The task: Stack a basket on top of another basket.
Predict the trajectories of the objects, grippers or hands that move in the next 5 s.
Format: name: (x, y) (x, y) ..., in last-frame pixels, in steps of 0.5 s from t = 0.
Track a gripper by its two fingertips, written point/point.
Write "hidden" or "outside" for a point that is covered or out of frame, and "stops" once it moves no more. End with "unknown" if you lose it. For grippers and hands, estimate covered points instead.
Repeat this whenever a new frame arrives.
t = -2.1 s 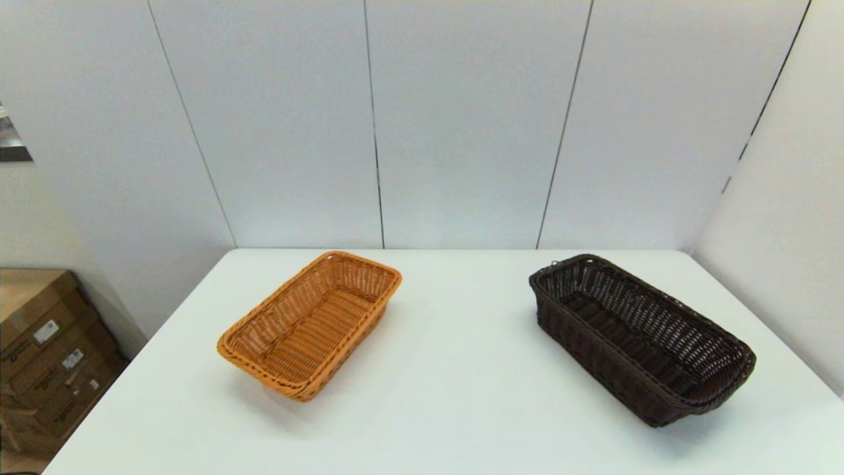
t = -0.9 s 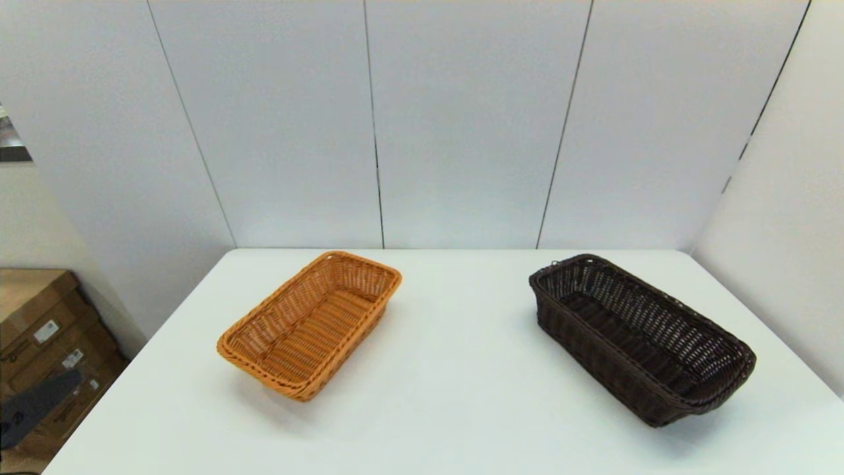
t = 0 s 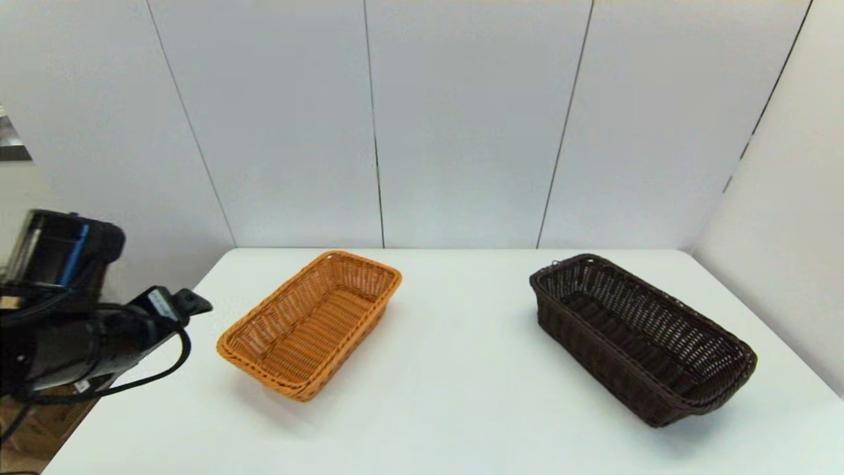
left gripper: (212, 307)/(196, 317) (272, 320)/(231, 362) (277, 331)/(228, 382) (279, 342)/(223, 399) (282, 351)/(225, 411) (283, 356)/(226, 416) (284, 359)/(228, 420) stops

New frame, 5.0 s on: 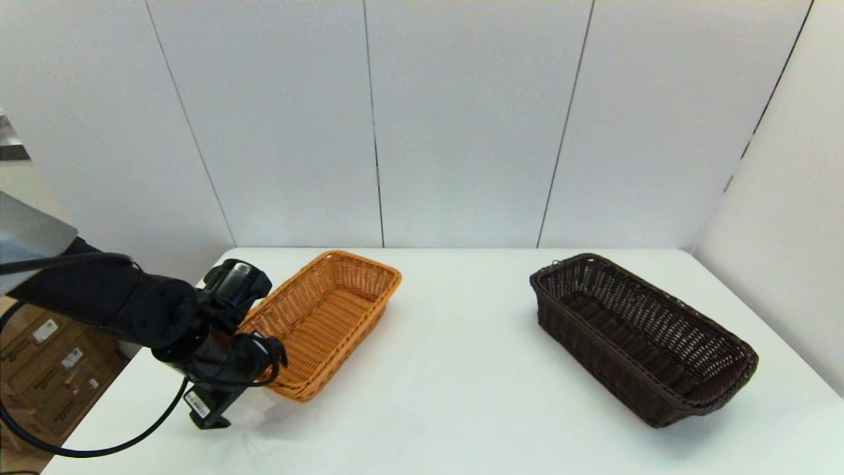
orange wicker basket: (311, 326) (311, 326) (311, 326) (311, 327) (309, 331) (310, 328) (311, 326) (318, 316) (336, 319) (363, 345) (389, 357)
left gripper: (286, 364)/(229, 424) (286, 364)/(229, 424) (286, 364)/(229, 424) (282, 369)/(234, 420) (262, 388)/(252, 401) (260, 378)/(249, 391) (257, 368)/(247, 381) (260, 355)/(250, 368) (267, 348)/(258, 360) (283, 354)/(273, 364) (311, 356)/(300, 365)

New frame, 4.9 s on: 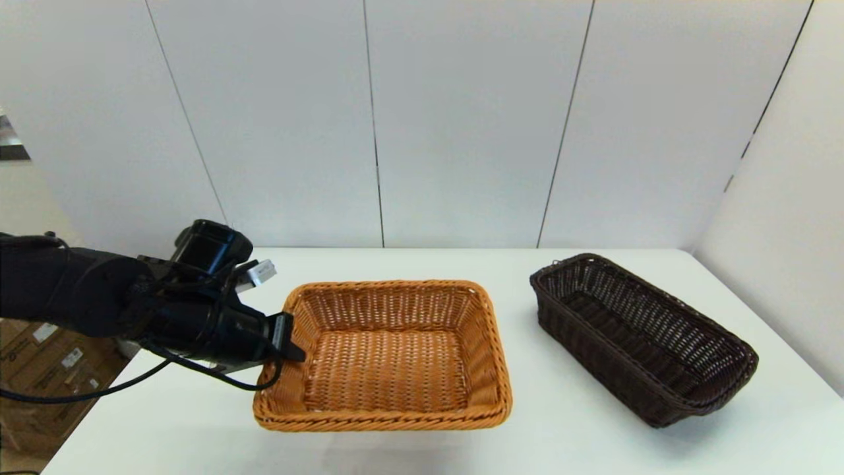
orange wicker basket: (384, 356) (404, 360) (409, 360) (413, 364) (416, 366) stops
left gripper: (305, 356)/(294, 365) (329, 356)/(317, 366) (335, 359)/(323, 368) (338, 361)/(326, 371) (343, 361)/(323, 372) (349, 357)/(311, 373) (343, 348)/(292, 367) (316, 330)/(264, 351) (289, 312)/(235, 335) (200, 340)/(134, 369) (94, 430)/(26, 468)

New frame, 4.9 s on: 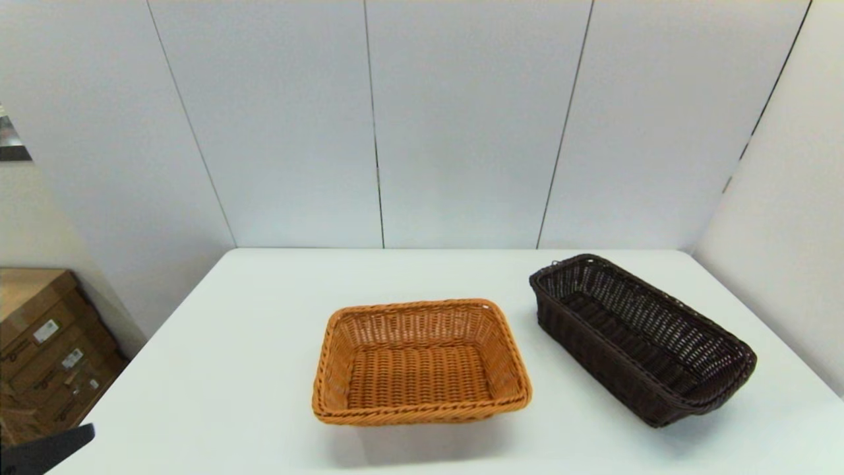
right gripper: outside outside outside outside outside outside outside outside outside (771, 336)/(835, 371) (701, 337)/(795, 387)

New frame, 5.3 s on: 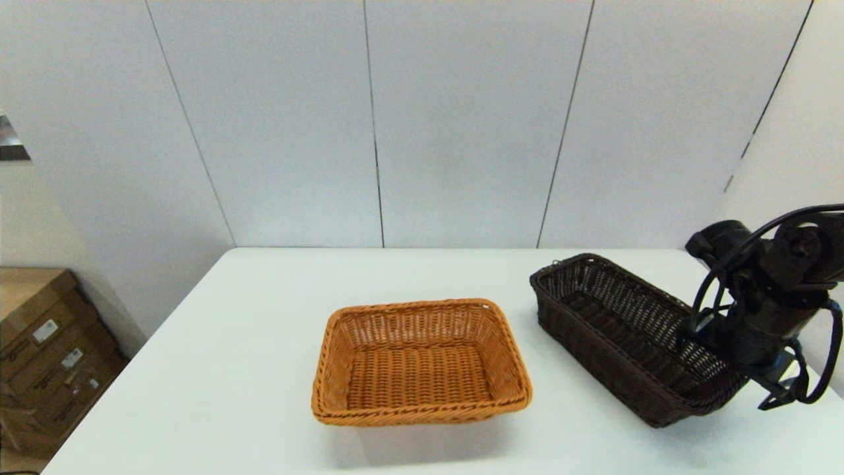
dark brown wicker basket: (641, 339) (641, 339) (639, 337) (637, 333) (636, 327) (646, 299) (654, 270) (611, 283) (569, 295) (514, 294) (477, 297)
right gripper: (677, 351)/(760, 408) (664, 365)/(741, 423) (675, 381)/(721, 418) (686, 383)/(707, 404) (691, 376)/(702, 388) (710, 351)/(719, 365) (725, 326)/(733, 340) (687, 326)/(697, 339) (649, 326)/(660, 337) (591, 310)/(603, 320) (554, 305)/(566, 314)

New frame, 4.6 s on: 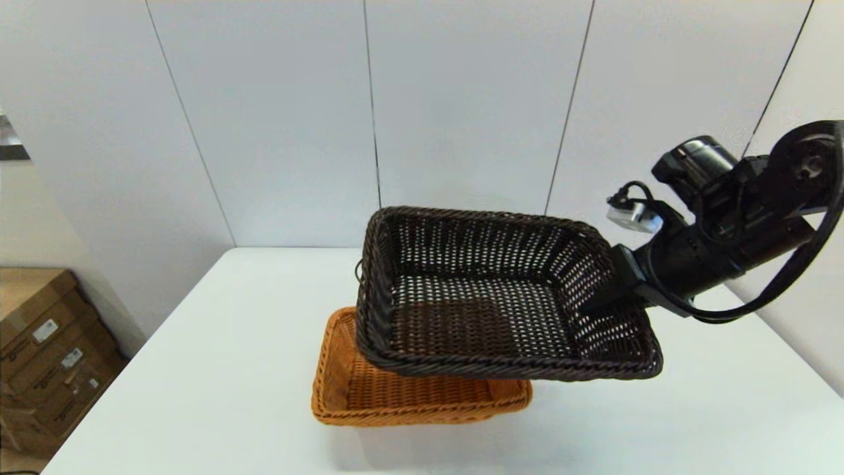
dark brown wicker basket: (502, 296) (470, 297) (454, 306) (444, 317) (431, 327) (428, 330) (425, 334) (421, 336) (417, 338) (417, 341) (421, 343)
right gripper: (579, 309)/(591, 318) (547, 304)/(559, 313) (529, 307)/(541, 317) (519, 316)/(531, 324) (508, 323)/(520, 331) (503, 326)/(515, 334) (499, 332)/(511, 339) (496, 334)/(508, 342) (493, 336)/(505, 344) (492, 341)/(504, 348) (491, 341)/(509, 352)

